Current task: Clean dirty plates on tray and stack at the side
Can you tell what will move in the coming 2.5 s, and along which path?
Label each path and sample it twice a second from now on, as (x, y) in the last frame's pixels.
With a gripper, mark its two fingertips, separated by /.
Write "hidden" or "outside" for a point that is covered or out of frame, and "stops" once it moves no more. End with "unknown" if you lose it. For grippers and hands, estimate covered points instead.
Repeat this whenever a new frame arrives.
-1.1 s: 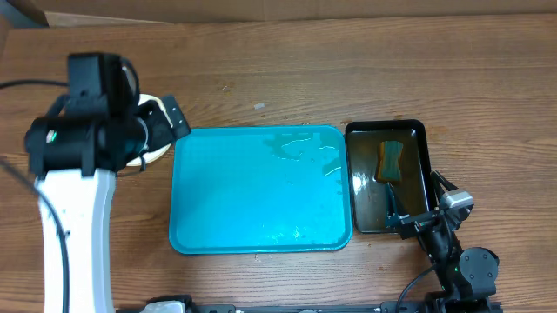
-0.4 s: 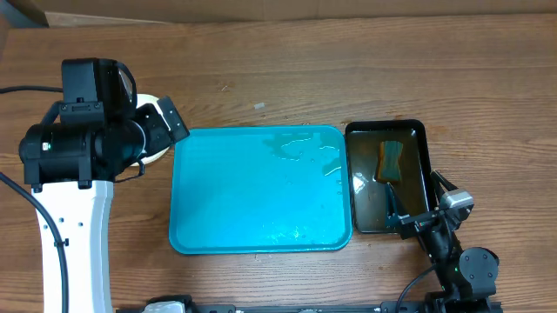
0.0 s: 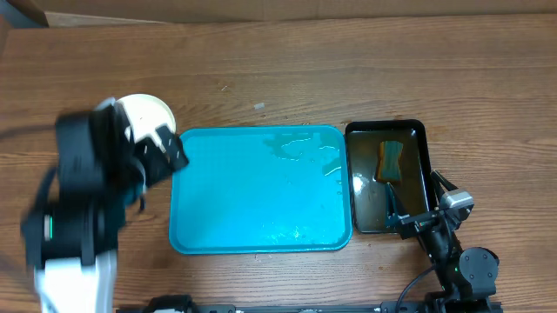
robot's left gripper: (131, 168)/(177, 143) (107, 181)/(154, 171) (129, 176)/(171, 170) (155, 181)/(200, 179) (158, 183)/(204, 183) (158, 183)/(204, 183)

